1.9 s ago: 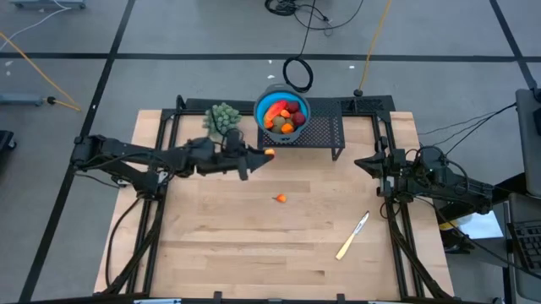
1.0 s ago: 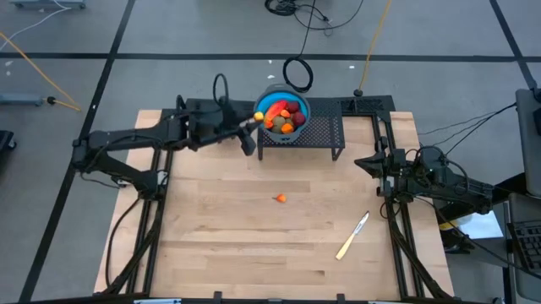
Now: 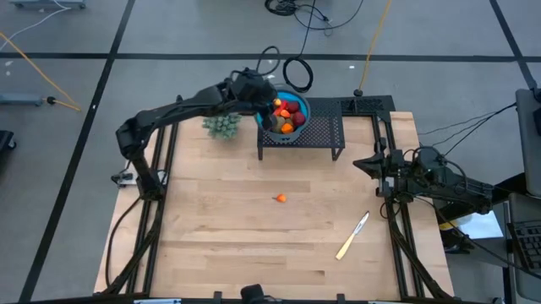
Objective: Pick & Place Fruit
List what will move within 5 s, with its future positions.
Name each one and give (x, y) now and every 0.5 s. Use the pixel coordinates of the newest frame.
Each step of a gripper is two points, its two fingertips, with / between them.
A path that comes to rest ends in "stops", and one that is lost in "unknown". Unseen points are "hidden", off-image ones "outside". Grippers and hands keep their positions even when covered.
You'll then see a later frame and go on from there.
small yellow-orange fruit: (276, 102) (274, 111) (273, 114) (273, 114) hidden hidden (263, 117) stops
robot's left gripper: (276, 101)/(279, 107) (272, 112)/(274, 117) (272, 115)/(275, 120) (272, 114)/(274, 120) (267, 102)/(272, 113) (264, 112)/(270, 123) (275, 145)/(278, 159) (281, 176)/(283, 191) (295, 195)/(297, 209) (286, 196)/(288, 208) (281, 191)/(281, 203)

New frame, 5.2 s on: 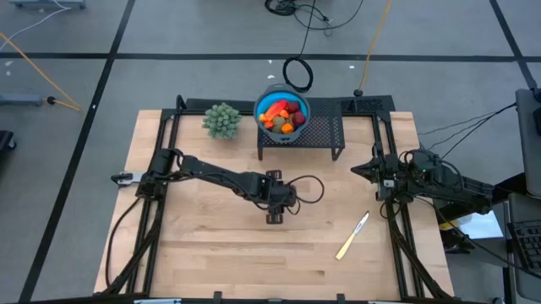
small red-orange fruit with stem: hidden hidden hidden hidden hidden hidden hidden (265, 222) (274, 202) (285, 178) (291, 152)
robot's left gripper: (283, 192)/(283, 204) (284, 189)/(284, 200) (282, 192)/(281, 203) (283, 193)/(282, 204) (282, 198)/(282, 204) (291, 195)/(291, 201) (306, 204)/(302, 211) (284, 220)/(276, 227) (256, 233)/(247, 241) (312, 194)/(310, 201) (295, 152)/(297, 157)

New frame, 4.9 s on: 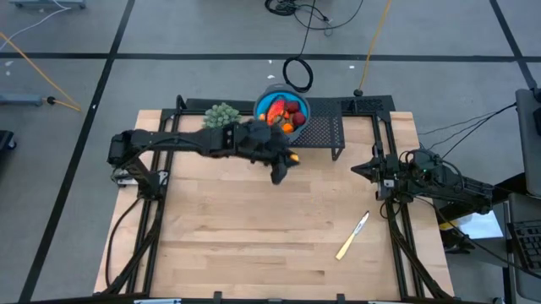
small red-orange fruit with stem: (293, 158) (283, 128) (274, 104) (275, 104) (278, 111) (276, 111) stops
robot's left gripper: (297, 158)/(299, 163) (286, 123)/(288, 128) (275, 101)/(278, 106) (276, 100)/(278, 105) (278, 106)/(281, 111) (276, 109)/(278, 114) (275, 109)/(278, 116) (273, 101)/(278, 110) (273, 117)/(277, 127) (286, 173)/(287, 186) (298, 208)/(300, 220)
robot's right gripper: (352, 169)/(352, 169) (352, 169)/(352, 169) (352, 169)/(352, 169) (352, 169)/(352, 169) (352, 169)/(352, 169) (352, 169)/(352, 169) (352, 169)/(352, 169) (352, 169)/(352, 169) (352, 169)/(352, 169) (353, 179)/(353, 179) (357, 187)/(357, 187)

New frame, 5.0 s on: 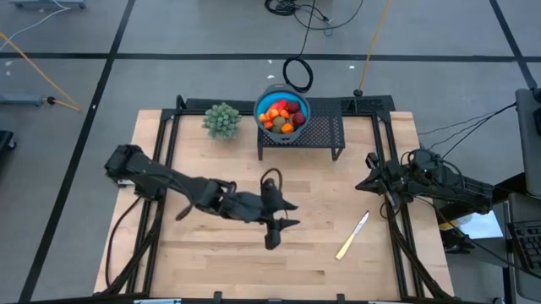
robot's left gripper: (298, 208)/(300, 220) (295, 206)/(298, 218) (286, 197)/(289, 210) (280, 191)/(282, 203) (281, 184)/(282, 195) (253, 175)/(254, 186) (226, 167)/(227, 177) (214, 164)/(215, 174) (205, 164)/(205, 174) (202, 169)/(200, 180) (206, 173)/(204, 184)
robot's right gripper: (357, 187)/(357, 187) (358, 187)/(358, 187) (350, 195)/(350, 195) (343, 199)/(343, 199) (336, 199)/(336, 199) (334, 204)/(334, 204) (329, 213)/(329, 213) (338, 231)/(338, 231) (348, 248)/(348, 248) (355, 246)/(355, 246) (349, 246)/(349, 246)

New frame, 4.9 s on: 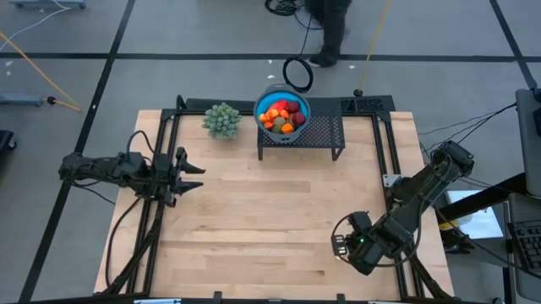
knife with cream handle: (353, 236) (353, 236) (353, 236) (353, 236) (353, 236) (353, 236) hidden hidden hidden (348, 234) (342, 232)
robot's right gripper: (350, 246)/(350, 246) (353, 251)/(353, 251) (349, 258)/(349, 258) (346, 259)/(349, 258) (343, 253)/(354, 253) (341, 246)/(351, 247) (343, 246)/(353, 247) (341, 247)/(352, 248) (338, 250)/(348, 250) stops

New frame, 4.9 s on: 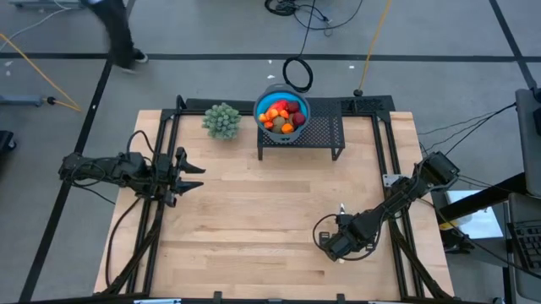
knife with cream handle: (341, 233) (342, 226) (341, 209) (338, 184) (335, 159) (339, 141) (343, 122) (339, 114) (329, 115) (327, 117) (326, 118)
robot's right gripper: (342, 248)/(346, 248) (345, 244)/(349, 244) (327, 233)/(331, 233) (318, 214)/(320, 213) (329, 179)/(331, 178) (337, 160)/(339, 159) (342, 140)/(345, 139) (339, 130)/(343, 130) (329, 130)/(332, 130) stops

